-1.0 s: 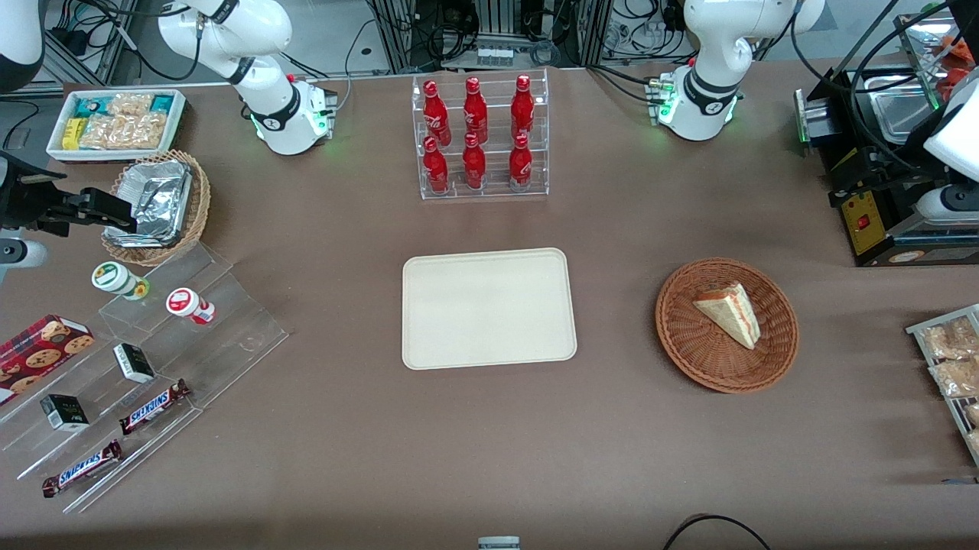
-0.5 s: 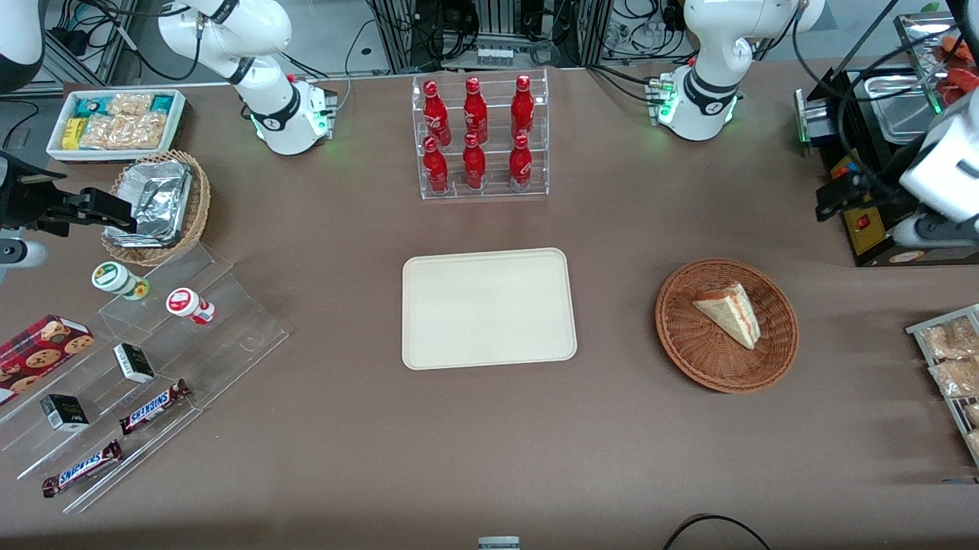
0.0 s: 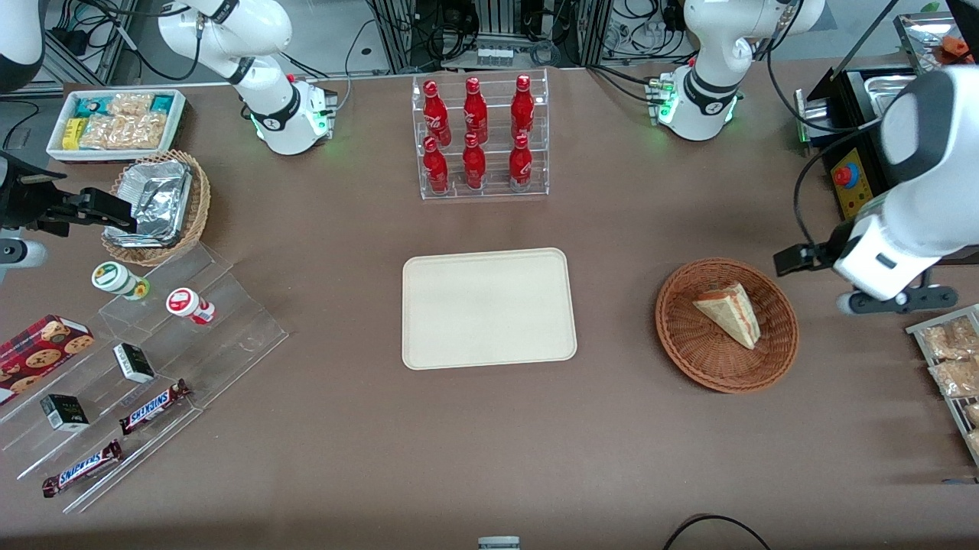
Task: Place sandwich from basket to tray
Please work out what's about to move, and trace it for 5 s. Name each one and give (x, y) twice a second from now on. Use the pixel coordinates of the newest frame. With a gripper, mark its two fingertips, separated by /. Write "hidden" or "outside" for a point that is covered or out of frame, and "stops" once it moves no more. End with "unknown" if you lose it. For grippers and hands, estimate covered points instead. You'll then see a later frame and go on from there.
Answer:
triangular sandwich: (731, 312) (731, 312) (731, 312) (731, 312) (732, 311) (731, 309) (671, 299) (566, 293) (512, 296) (491, 302) (488, 305)
gripper: (779, 273)/(835, 267) (745, 300)/(788, 286) (729, 305)/(762, 282) (723, 313)/(753, 289) (724, 310)/(739, 298) (736, 300)/(745, 294) (669, 283)/(677, 280) (560, 265)/(568, 265) (504, 270)/(511, 270) (489, 282)/(496, 282) (485, 287)/(491, 287)

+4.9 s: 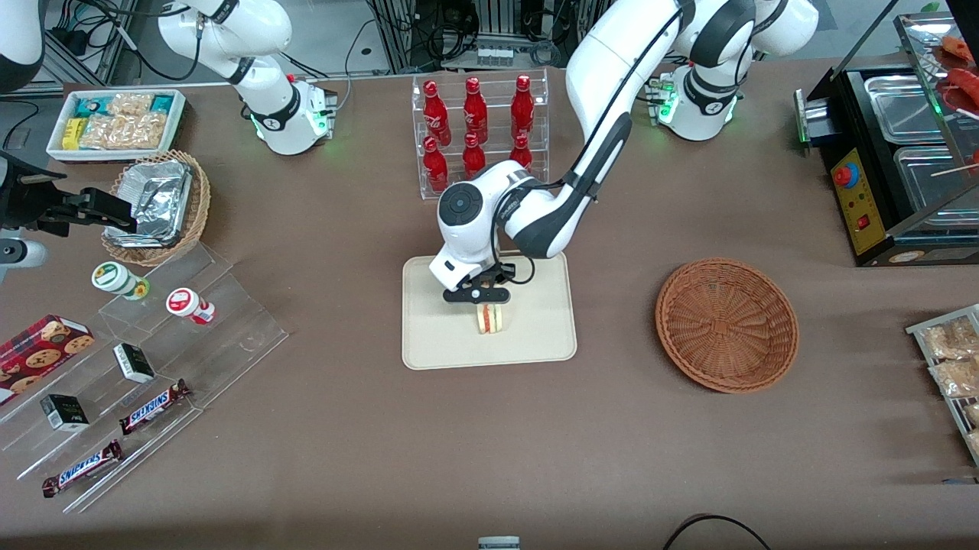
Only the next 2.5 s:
gripper: (485, 288)/(492, 288) (472, 286)/(500, 285) (481, 292)/(526, 286) (570, 287)/(621, 273) (701, 273)/(757, 257) (784, 250)/(843, 241)

